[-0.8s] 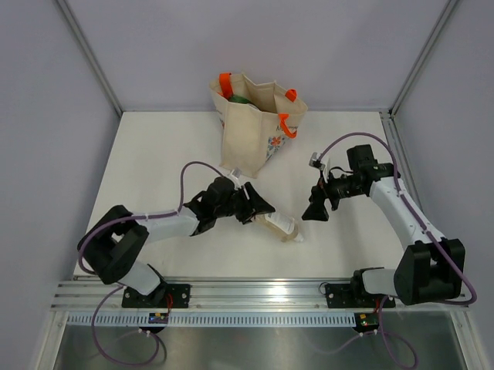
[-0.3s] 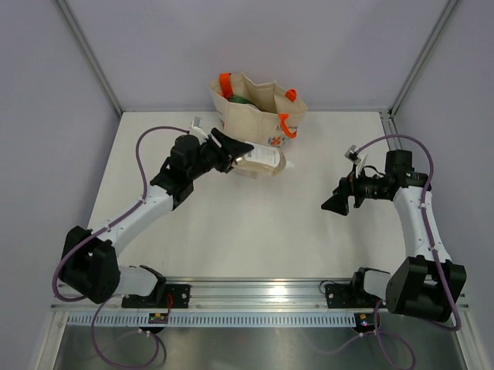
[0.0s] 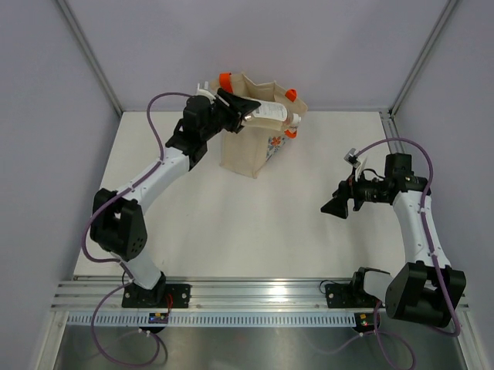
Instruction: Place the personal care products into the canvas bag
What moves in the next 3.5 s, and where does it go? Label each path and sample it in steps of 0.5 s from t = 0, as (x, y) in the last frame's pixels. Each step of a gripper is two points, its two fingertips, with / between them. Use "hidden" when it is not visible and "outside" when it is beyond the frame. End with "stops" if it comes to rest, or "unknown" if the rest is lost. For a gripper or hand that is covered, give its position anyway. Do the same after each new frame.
amber bottle with white label: (269, 115) (256, 96) hidden hidden hidden hidden hidden hidden
robot's left gripper: (253, 113)/(257, 102) (241, 93)/(247, 82) (236, 92)/(250, 74) (223, 102)/(243, 90) (183, 174)/(207, 173) (170, 192)/(192, 191) (171, 197)/(194, 196) (168, 195)/(192, 195)
robot's right gripper: (321, 209)/(332, 195) (321, 209)/(332, 195) (321, 209)/(333, 195) (328, 204)/(344, 191) (350, 178)/(380, 171) (361, 179)/(393, 180) stops

